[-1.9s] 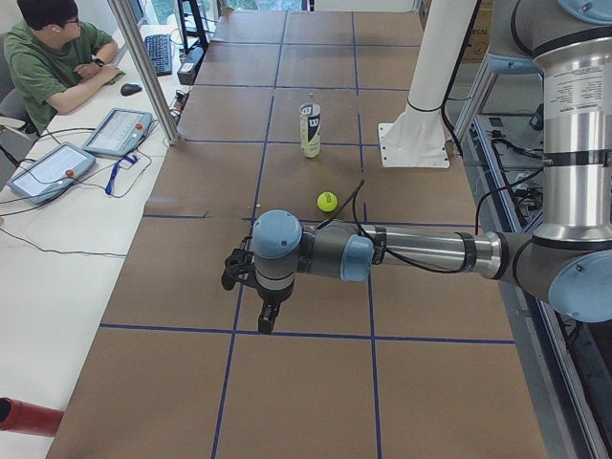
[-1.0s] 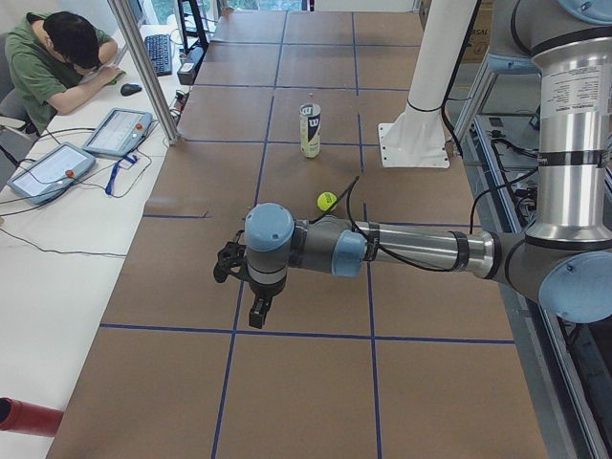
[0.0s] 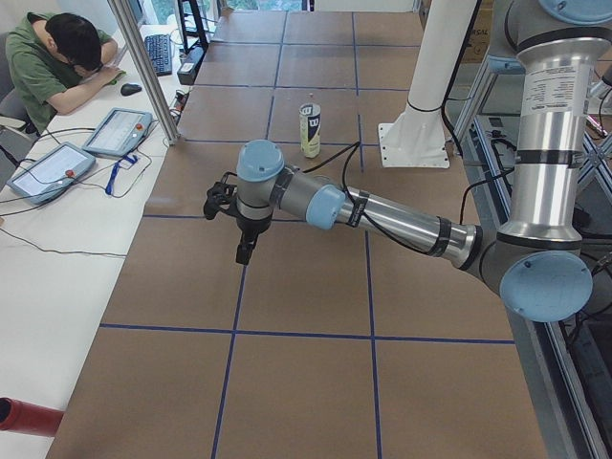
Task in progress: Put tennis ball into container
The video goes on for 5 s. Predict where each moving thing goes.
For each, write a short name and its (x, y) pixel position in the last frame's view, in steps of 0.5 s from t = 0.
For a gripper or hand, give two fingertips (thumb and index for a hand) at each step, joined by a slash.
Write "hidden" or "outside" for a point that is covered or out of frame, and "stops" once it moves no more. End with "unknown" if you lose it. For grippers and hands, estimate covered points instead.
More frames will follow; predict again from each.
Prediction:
yellow tennis ball: hidden hidden (327, 202) (327, 202) (327, 202) (327, 202) (327, 202) (327, 202) (325, 197) (321, 187) (300, 156)
black robot gripper: (242, 263)/(249, 251) (271, 227)/(276, 217) (299, 194)/(303, 186) (318, 202)/(321, 194) (322, 206)/(324, 196) (326, 209)/(327, 198) (329, 213)/(329, 201) (330, 212)/(329, 201) (328, 207)/(328, 196) (323, 197)/(324, 186) (303, 167)/(305, 155)
human hand on the left: (114, 67)/(123, 72) (114, 66)/(123, 72) (113, 66)/(122, 72) (103, 63)/(110, 70) stops

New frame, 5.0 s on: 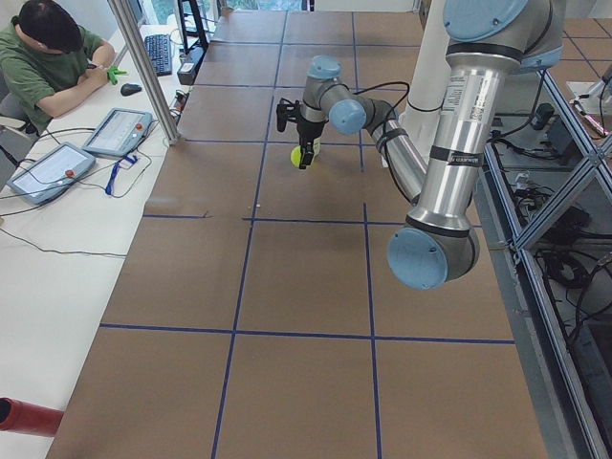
yellow tennis ball: (300, 157) (301, 136) (302, 116) (303, 96) (306, 97) (309, 107) (310, 113) stops
black robot gripper: (303, 167)/(305, 156) (304, 146)/(305, 135) (306, 125)/(306, 114) (307, 103)/(306, 94) (310, 106)/(309, 96) (311, 108)/(310, 98) (311, 109)/(311, 99) (308, 112)/(308, 103) (269, 161)/(271, 149) (229, 210)/(235, 196) (221, 258)/(228, 243)
human hand on the left: (101, 67)/(108, 73) (101, 67)/(108, 73) (101, 67)/(108, 73) (101, 67)/(108, 73) (99, 65)/(106, 70) (75, 49)/(83, 57) (61, 39)/(71, 49) (66, 39)/(77, 49) (63, 39)/(75, 49) (60, 38)/(72, 49) (57, 39)/(65, 44)
human hand on the right: (88, 68)/(83, 75) (86, 70)/(82, 77) (85, 72)/(81, 79) (83, 74)/(79, 81) (82, 74)/(79, 82) (82, 76)/(81, 85) stops

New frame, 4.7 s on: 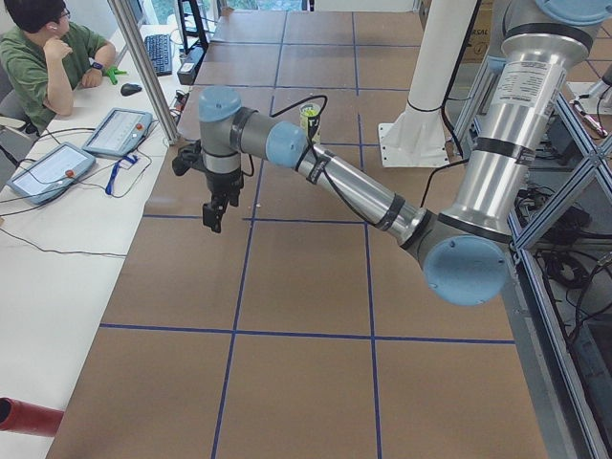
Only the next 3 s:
black robot gripper: (212, 230)/(219, 216) (228, 278)/(234, 263) (244, 326)/(249, 310) (248, 336)/(252, 319) (251, 337)/(256, 321) (260, 344)/(264, 327) (267, 349)/(272, 332)
human hand on the left: (58, 38)/(71, 49) (55, 39)/(61, 40) (52, 40)/(51, 32) stops

